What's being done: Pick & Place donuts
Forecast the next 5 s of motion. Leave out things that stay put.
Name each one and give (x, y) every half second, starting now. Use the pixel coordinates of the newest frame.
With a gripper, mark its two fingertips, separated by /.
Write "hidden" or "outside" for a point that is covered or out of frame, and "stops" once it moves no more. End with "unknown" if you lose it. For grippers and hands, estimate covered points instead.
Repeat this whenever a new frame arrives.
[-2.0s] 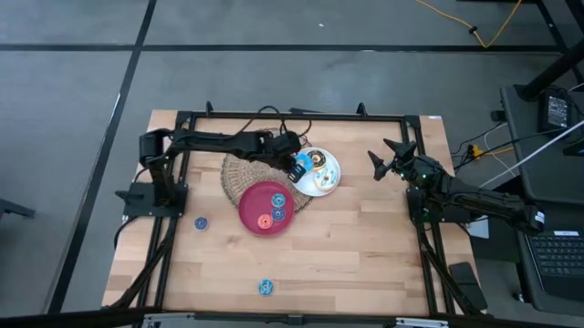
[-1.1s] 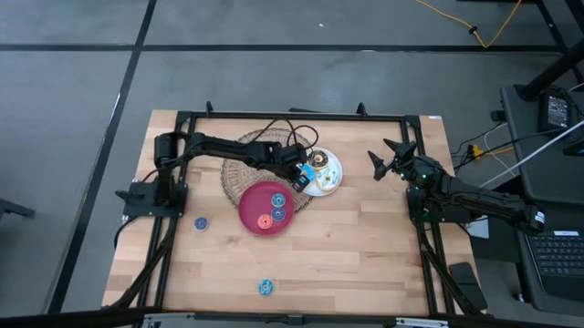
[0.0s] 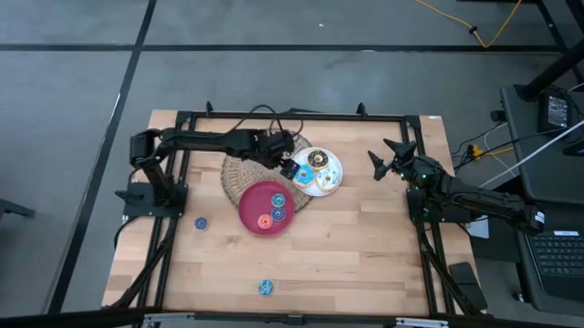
robot's left gripper: (279, 160)/(291, 168) (248, 153)/(263, 159) (231, 172)/(246, 177) (217, 194)/(232, 197) (214, 207)/(229, 209) (230, 232)/(243, 236) (247, 254)/(256, 258) (256, 274)/(265, 278) (260, 283)/(269, 288) stops

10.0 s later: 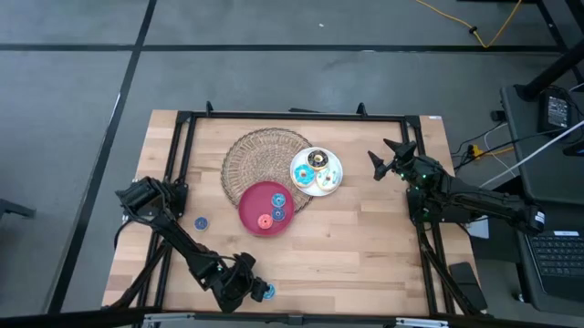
small light blue donut: (267, 291) (268, 289) (268, 288) (268, 258) (267, 222) (266, 204) (265, 200) (265, 195) stops
robot's left gripper: (264, 285)/(270, 288) (264, 286)/(266, 288) (266, 285)/(266, 286) (267, 261)/(267, 261) (266, 215)/(266, 215) (259, 191)/(259, 191) (262, 192)/(262, 192) (262, 192)/(265, 192) (259, 191)/(269, 191) (252, 194)/(263, 194) (222, 204)/(234, 207)

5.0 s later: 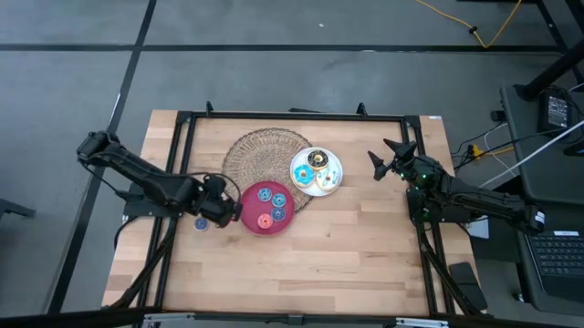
robot's left gripper: (222, 204)/(234, 207) (202, 213)/(212, 219) (198, 226)/(208, 232) (201, 232)/(212, 234) (217, 240)/(226, 244) (211, 237)/(215, 245) (198, 223)/(201, 232) (201, 226)/(203, 235) (203, 224)/(205, 233) (203, 225)/(205, 234) (203, 229)/(204, 232)

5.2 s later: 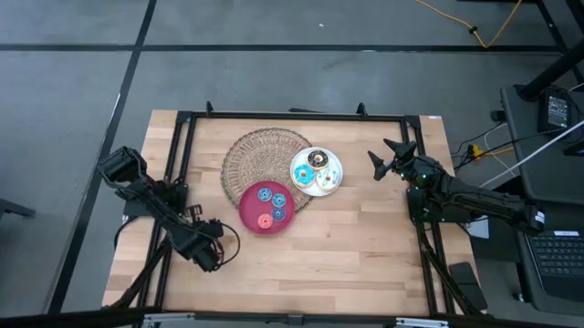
robot's left gripper: (204, 231)/(204, 232) (208, 228)/(208, 229) (227, 224)/(227, 224) (243, 210)/(244, 210) (254, 208)/(254, 209) (253, 207)/(253, 208) (253, 208)/(253, 209) stops

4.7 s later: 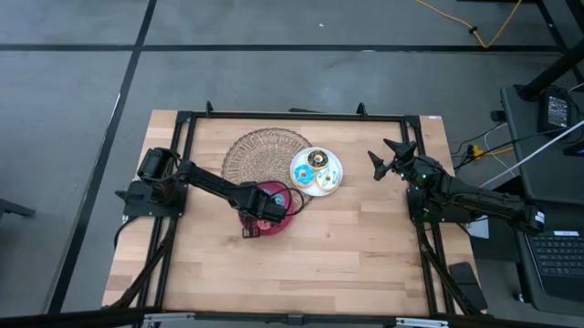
robot's left gripper: (252, 211)/(252, 211) (251, 213)/(251, 214) (251, 213)/(251, 214) (251, 213)/(251, 214) (246, 214)/(247, 220) (243, 216)/(245, 227) (263, 212)/(264, 224) (287, 200)/(288, 213) (278, 162)/(279, 177) (216, 112)/(221, 128) (147, 90)/(153, 103)

